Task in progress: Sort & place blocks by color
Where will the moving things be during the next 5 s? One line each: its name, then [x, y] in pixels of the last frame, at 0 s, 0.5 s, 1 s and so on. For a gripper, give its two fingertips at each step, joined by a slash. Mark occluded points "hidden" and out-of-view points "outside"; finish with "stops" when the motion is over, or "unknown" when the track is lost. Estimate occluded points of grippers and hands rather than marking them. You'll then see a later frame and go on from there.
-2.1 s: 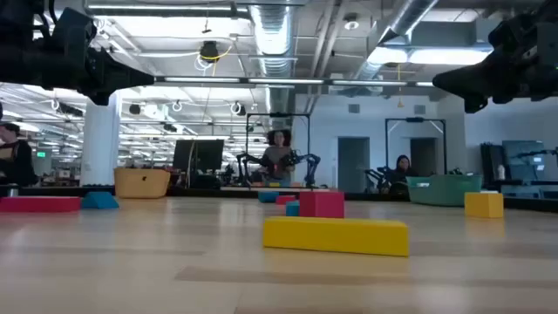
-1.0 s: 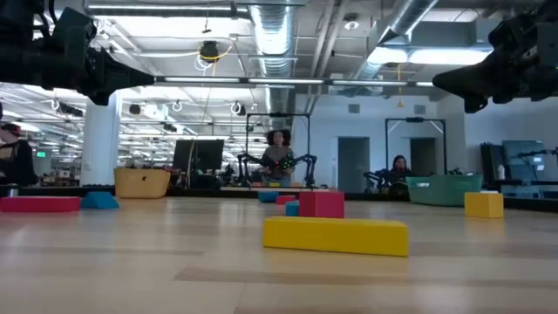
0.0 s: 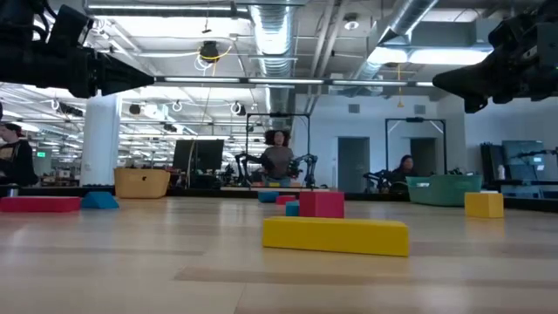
robot's left gripper: [154, 84]/[154, 84] [150, 80]/[150, 80] [130, 95]/[130, 95] [127, 97]/[127, 97] [151, 67]/[151, 67] [161, 43]/[161, 38] [186, 35]/[192, 24] [204, 44]/[212, 36] [207, 58]/[220, 48] [208, 69]/[221, 60] [221, 85]/[232, 69]
robot's right gripper: [436, 85]/[433, 89] [434, 86]/[432, 86] [434, 75]/[432, 77] [431, 97]/[433, 103] [435, 79]/[436, 85] [409, 46]/[410, 49] [384, 29]/[385, 32] [424, 132]/[441, 139] [471, 175]/[486, 178] [477, 206]/[489, 206] [471, 214]/[476, 214]

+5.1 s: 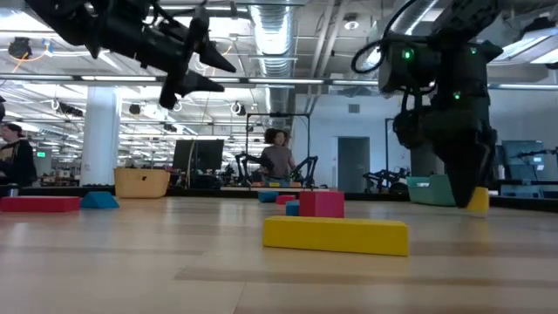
yellow cube: [473, 199] [410, 137] [363, 79] [358, 55] [378, 62] [406, 96] [431, 138] [440, 170] hidden hidden hidden
robot's left gripper: [227, 90]/[237, 73] [255, 108]/[264, 82] [302, 83]/[311, 43] [307, 76]/[314, 35] [306, 73]/[312, 33] [288, 69]/[297, 36] [272, 101]/[289, 73] [256, 119]/[278, 96] [258, 115]/[279, 90] [225, 91]/[246, 73] [203, 54]/[219, 35]
robot's right gripper: [463, 207]/[469, 208] [382, 123]/[386, 130] [349, 68]/[349, 77] [342, 42]/[340, 49] [365, 51]/[367, 57] [387, 89]/[396, 94] [420, 147]/[431, 146] [428, 183]/[439, 181] [425, 197]/[438, 194] [414, 156]/[429, 156] [395, 126]/[408, 133]

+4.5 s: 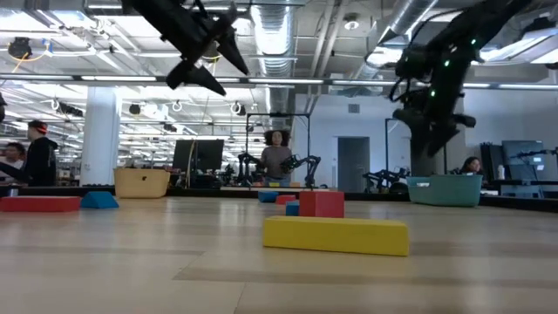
robot's left gripper: [225, 91]/[246, 73] [203, 54]/[219, 35] [204, 49]/[216, 31] [205, 49]/[216, 31] [208, 59]/[222, 45] [218, 81]/[229, 68] [215, 73]/[225, 54] [225, 61]/[243, 33] [221, 50]/[242, 15] [256, 72]/[284, 29] [304, 9]/outside
robot's right gripper: [414, 156]/[429, 156] [395, 126]/[408, 133] [404, 113]/[420, 122] [404, 113]/[420, 121] [382, 131]/[398, 143] [428, 138]/[452, 152] outside outside outside outside [447, 70]/[448, 82]

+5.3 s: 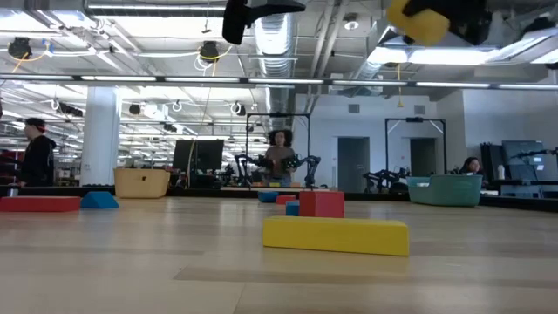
yellow cylinder block: [418, 20] [379, 31] [352, 42] [355, 37] [385, 69] [429, 116] hidden hidden hidden hidden hidden
robot's left gripper: [305, 7]/outside [307, 30]/outside [297, 45]/[300, 17] [328, 27]/outside [334, 41]/[337, 16] [317, 80]/[326, 56] [307, 83]/[318, 60] [285, 73]/[299, 55] [312, 55]/[324, 30] [330, 67]/[350, 33] [341, 75]/[360, 29]
robot's right gripper: [402, 16]/[403, 32] [366, 28]/[370, 41] [341, 38]/[346, 49] [341, 35]/[345, 46] [368, 55]/[373, 63] [435, 154]/[445, 156] [437, 184]/[453, 184] [419, 165]/[434, 170] [406, 126]/[413, 136] [401, 120]/[406, 130] [393, 87]/[398, 97]

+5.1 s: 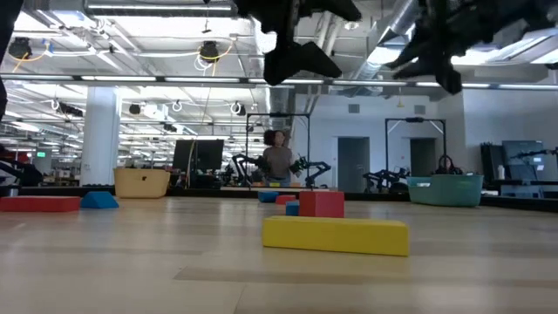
long yellow block: [336, 236] [336, 236] [336, 236] [336, 236] [336, 236] [336, 236] [342, 234] [336, 168] [322, 83] [322, 82] [308, 91]
red cube: [322, 206] [322, 206] [322, 206] [322, 206] [322, 206] [322, 206] hidden hidden [371, 204] stops
robot's left gripper: [339, 70]/[356, 16] [311, 44]/outside [321, 47]/outside [324, 68]/[342, 6] [339, 137]/[359, 100] [313, 227]/[314, 251] [327, 274]/[327, 280] [333, 128]/[336, 127] [315, 95]/[318, 94] [319, 89]/[323, 87] [303, 92]/[306, 91]
robot's right gripper: [388, 67]/[392, 77] [412, 22]/[415, 33] outside outside outside outside [432, 46]/[433, 48] [429, 60]/[432, 62] [392, 32]/[394, 35] [365, 58]/[366, 62] [333, 75]/[340, 91]

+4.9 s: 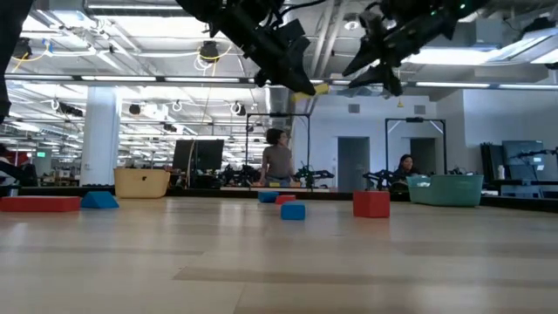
long yellow block: [310, 92] [297, 84] [290, 78] [293, 75] [297, 73] [345, 106] [405, 149] [441, 174] hidden hidden hidden
robot's left gripper: [308, 93]/[312, 92] [289, 76]/[291, 75] [293, 77]/[294, 76] [299, 70]/[300, 69] [297, 72]/[299, 71] [285, 80]/[292, 79] [272, 91]/[279, 91] [266, 94]/[275, 95] [263, 97]/[273, 96] [259, 105]/[267, 105] [239, 116]/[245, 116]
robot's right gripper: [341, 76]/[347, 88] [307, 64]/[314, 87] [304, 60]/[310, 81] [305, 64]/[308, 74] [306, 69]/[307, 73] [354, 107]/[357, 109] [420, 148]/[423, 148] [442, 177]/[448, 176] [431, 177]/[445, 175] [410, 161]/[423, 162] [410, 150]/[430, 153]

